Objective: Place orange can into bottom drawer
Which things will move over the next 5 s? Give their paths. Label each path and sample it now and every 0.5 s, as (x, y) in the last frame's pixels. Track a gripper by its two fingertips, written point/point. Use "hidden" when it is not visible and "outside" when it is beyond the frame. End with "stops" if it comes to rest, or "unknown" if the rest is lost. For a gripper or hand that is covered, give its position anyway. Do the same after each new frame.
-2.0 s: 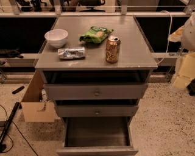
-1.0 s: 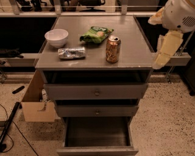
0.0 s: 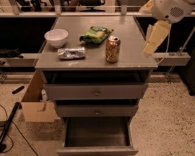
orange soda can: (113, 49) (113, 49) (113, 49) (113, 49) (113, 49) (113, 49) (113, 49) (113, 49) (113, 48) (112, 44) (112, 43)
robot gripper with yellow fingers: (145, 56)/(140, 12) (133, 50)/(135, 12) (125, 48)/(129, 13) (120, 50)/(126, 17) (117, 53)/(124, 22) (117, 57)/(124, 27) (118, 57)/(124, 29) (114, 52)/(120, 27) (112, 49)/(117, 28) (112, 46)/(113, 36) (112, 45)/(113, 37)

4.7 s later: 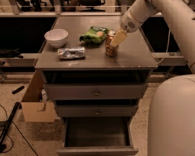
orange soda can: (112, 43) (112, 43) (113, 44) (115, 43) (129, 44) (137, 55) (137, 61) (126, 68) (114, 79) (109, 86) (108, 98)
robot gripper with yellow fingers: (112, 45)/(113, 37) (112, 45)/(113, 37) (112, 46)/(114, 37) (115, 45)/(117, 36) (128, 47)/(130, 36) (136, 58)/(138, 46) (135, 64)/(137, 52) (124, 72)/(126, 60) (112, 82)/(115, 71) (106, 89)/(109, 78) (106, 101)/(109, 91)

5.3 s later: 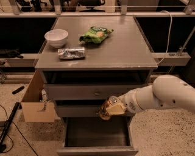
orange soda can: (109, 108) (108, 110) (106, 117) (105, 119) (105, 122) (102, 132) (100, 138) (100, 136) (102, 135) stops
robot gripper with yellow fingers: (107, 110)/(110, 101) (106, 112)/(109, 103) (104, 118)/(107, 110) (103, 121)/(106, 113) (103, 123)/(106, 115) (100, 133)/(103, 125) (97, 139)/(100, 132) (98, 137)/(101, 130) (100, 136)/(103, 129) stops

